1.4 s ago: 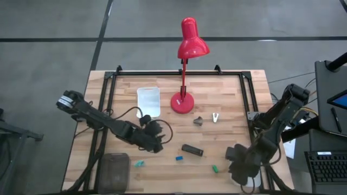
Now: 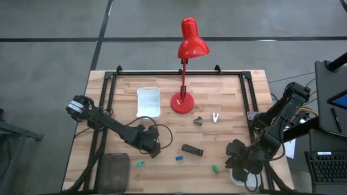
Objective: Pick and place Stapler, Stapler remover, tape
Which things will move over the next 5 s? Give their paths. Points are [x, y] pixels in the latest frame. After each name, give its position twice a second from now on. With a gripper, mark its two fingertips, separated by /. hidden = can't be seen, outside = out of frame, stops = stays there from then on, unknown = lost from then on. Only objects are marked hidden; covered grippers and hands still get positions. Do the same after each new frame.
green tape roll: hidden hidden hidden hidden hidden [178, 149] [187, 150] [190, 150] [190, 149] stops
robot's left gripper: [151, 140]/[154, 145] [153, 145]/[155, 150] [147, 146]/[150, 151] [150, 145]/[152, 150] [155, 146]/[155, 148] [179, 154]/[179, 156] [187, 156]/[186, 158] [188, 154]/[187, 156] stops
robot's right gripper: [226, 167]/[226, 164] [225, 166]/[225, 164] [225, 166]/[225, 163] [222, 162]/[222, 160] [219, 158]/[219, 156] [211, 148]/[211, 145] [204, 146]/[204, 140] [199, 150]/[198, 140] [191, 151]/[191, 141] [190, 147]/[190, 139] [190, 144]/[190, 142]

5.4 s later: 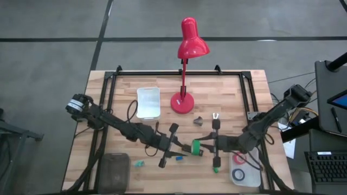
green tape roll: [196, 147] [214, 156] [232, 172] hidden hidden hidden hidden [239, 173] stops
robot's left gripper: [189, 150]/[188, 155] [190, 147]/[187, 156] [190, 147]/[188, 156] [190, 147]/[187, 156] [190, 147]/[187, 156] [190, 147]/[187, 156] [190, 147]/[187, 156] [186, 147]/[184, 155] [181, 147]/[179, 154] [182, 141]/[181, 149] [183, 140]/[182, 148]
robot's right gripper: [194, 142]/[194, 140] [213, 153]/[213, 151] [235, 169]/[235, 168] [242, 167]/[243, 166] [242, 170]/[243, 168] [240, 171]/[242, 167] [239, 171]/[242, 166] [223, 156]/[224, 151] [212, 141]/[214, 137] [212, 134]/[213, 131] [212, 133]/[213, 131]

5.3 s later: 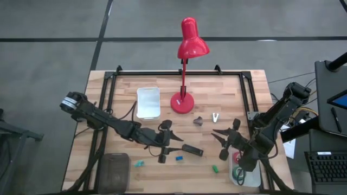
robot's left gripper: [183, 141]/[182, 149] [183, 140]/[182, 148] [183, 140]/[182, 148] [183, 142]/[182, 149] [182, 142]/[181, 150] [179, 147]/[178, 154] [177, 154]/[177, 161] [177, 152]/[177, 159] [178, 151]/[178, 162] [179, 153]/[180, 164] [179, 154]/[179, 160]

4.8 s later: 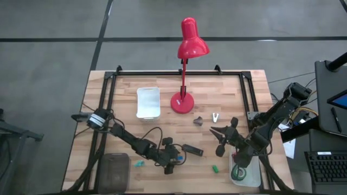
small blue stapler: [179, 158] [175, 152] [171, 147] [164, 132] hidden hidden hidden [155, 107] stops
robot's left gripper: [179, 153]/[180, 161] [179, 155]/[179, 158] [171, 145]/[172, 147] [160, 120]/[162, 123] [151, 100]/[154, 102] [149, 100]/[152, 103] [155, 97]/[159, 101] [178, 133]/[177, 140] [185, 137]/[183, 146] [191, 142]/[189, 150] [190, 142]/[189, 150]

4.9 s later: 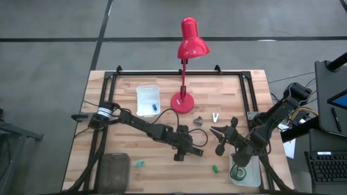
black stapler: [192, 150] [192, 150] [191, 146] [181, 131] [163, 108] [149, 96] [147, 99] stops
robot's left gripper: [190, 143]/[189, 151] [189, 143]/[188, 149] [188, 142]/[187, 147] [177, 127]/[177, 132] [160, 106]/[163, 110] [143, 95]/[147, 98] [143, 99]/[147, 101] [143, 100]/[147, 102] [142, 99]/[147, 101] [143, 96]/[149, 99] [157, 99]/[161, 104]

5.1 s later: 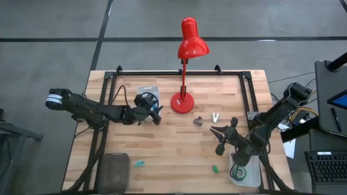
small green stapler: [215, 169] [215, 169] [215, 169] hidden hidden hidden hidden hidden hidden hidden [181, 139]
robot's left gripper: [158, 100]/[162, 105] [164, 106]/[167, 112] [165, 107]/[168, 113] [165, 107]/[168, 113] [165, 107]/[168, 113] [165, 107]/[168, 113] [165, 107]/[168, 113] [165, 107]/[168, 113] [166, 109]/[169, 115] [169, 122]/[169, 130] [173, 126]/[173, 135]
robot's right gripper: [210, 129]/[211, 127] [209, 132]/[210, 130] [209, 156]/[209, 154] [215, 172]/[217, 167] [215, 172]/[218, 166] [216, 173]/[218, 167] [216, 175]/[217, 169] [216, 172]/[217, 169] [207, 167]/[207, 164] [193, 151]/[193, 149] [181, 139]/[182, 137]

